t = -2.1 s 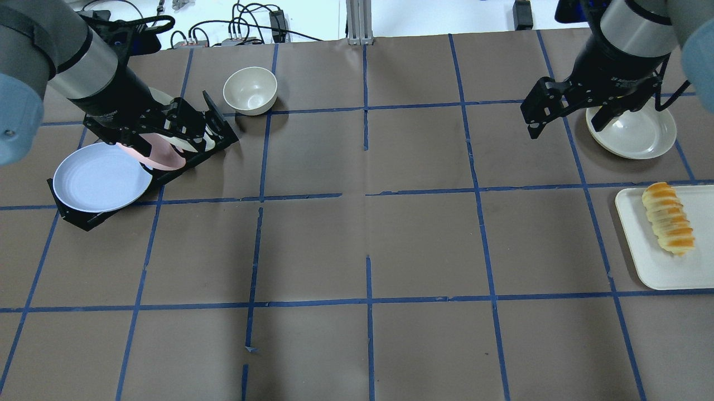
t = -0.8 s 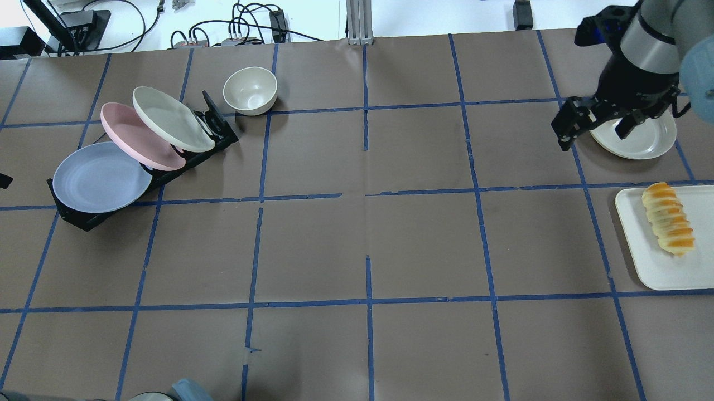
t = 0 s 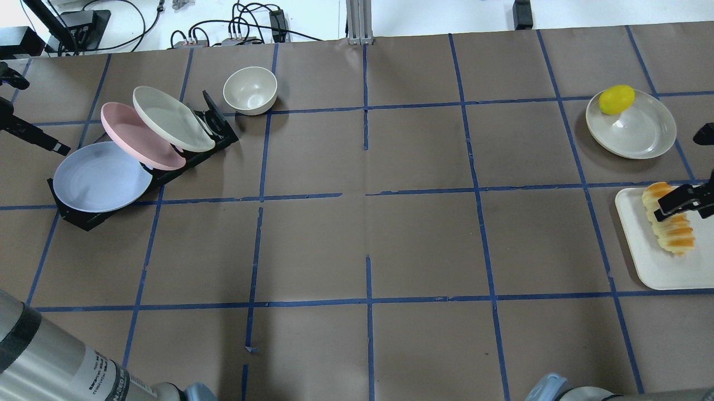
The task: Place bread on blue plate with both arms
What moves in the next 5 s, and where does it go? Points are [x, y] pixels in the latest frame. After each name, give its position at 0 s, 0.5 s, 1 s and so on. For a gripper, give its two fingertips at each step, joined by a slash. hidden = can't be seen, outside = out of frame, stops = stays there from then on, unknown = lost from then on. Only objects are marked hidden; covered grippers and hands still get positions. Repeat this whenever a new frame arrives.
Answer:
blue plate: [102, 177] [102, 177] [100, 175] [98, 171] [95, 167] [83, 162] [108, 148] [172, 139] [248, 142] [316, 153] [322, 181]
golden bread roll: [668, 218] [668, 218] [671, 213] [675, 205] [679, 197] [686, 166] [632, 149] [568, 149] [534, 152] [517, 149] [512, 146]
robot's left gripper: [42, 139]/[65, 151] [73, 156]/[94, 164] [77, 160]/[91, 163] [79, 156]/[82, 157] [72, 145]/[74, 145] [52, 137]/[54, 138] [56, 127]/[58, 127] [145, 123]/[148, 123] [225, 134]/[228, 133] [268, 152]/[270, 151] [276, 164]/[280, 161]
robot's right gripper: [660, 217]/[701, 214] [665, 228]/[704, 229] [663, 228]/[699, 228] [662, 232]/[679, 232] [676, 216]/[686, 216] [697, 176]/[703, 175] [633, 155]/[639, 154] [558, 168]/[564, 167] [528, 170]/[534, 169] [520, 164]/[526, 164] [514, 161]/[520, 160]

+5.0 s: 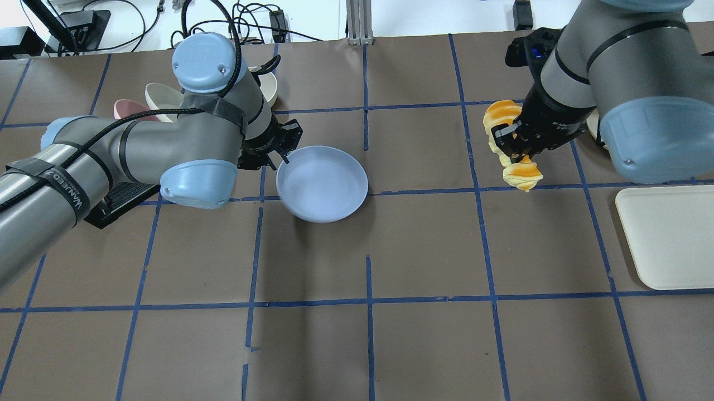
golden bread roll: [512, 146] [495, 148] [409, 164] [342, 180] [329, 186] [316, 192] stops
robot's left gripper: [275, 164]/[282, 161] [256, 165]/[293, 147] [202, 146]/[245, 144] [155, 143]/[197, 148] [117, 142]/[160, 144] [109, 142]/[153, 142] [109, 139]/[152, 140] stops
robot's right gripper: [514, 161]/[520, 160] [508, 163]/[514, 162] [411, 172]/[416, 171] [327, 192]/[331, 191] [314, 195]/[319, 194] [312, 199]/[319, 198] [294, 185]/[332, 178] [319, 121]/[363, 119] [388, 87]/[433, 90] [457, 90]/[505, 86] [485, 154]/[541, 150]

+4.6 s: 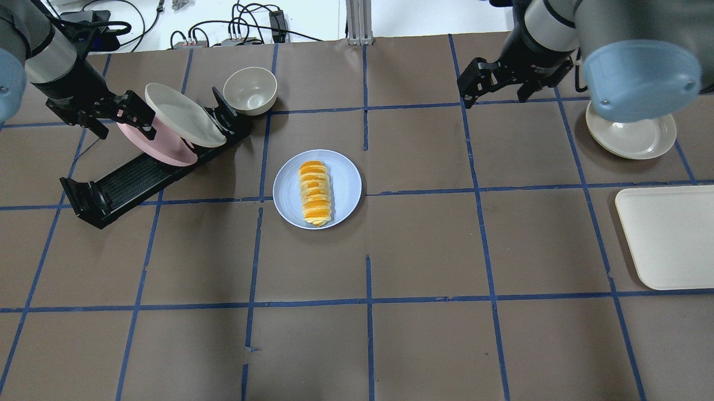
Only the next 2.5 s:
robot's left gripper: [108, 135]/[152, 136] [110, 136]/[153, 137] [117, 134]/[162, 134] [128, 123]/[179, 122] [134, 144]/[185, 142] [137, 145]/[189, 142]
robot's right gripper: [468, 104]/[519, 100] [487, 172]/[543, 168] [488, 179]/[545, 174] [489, 143]/[545, 138] [490, 152]/[546, 148] [499, 159]/[556, 153]

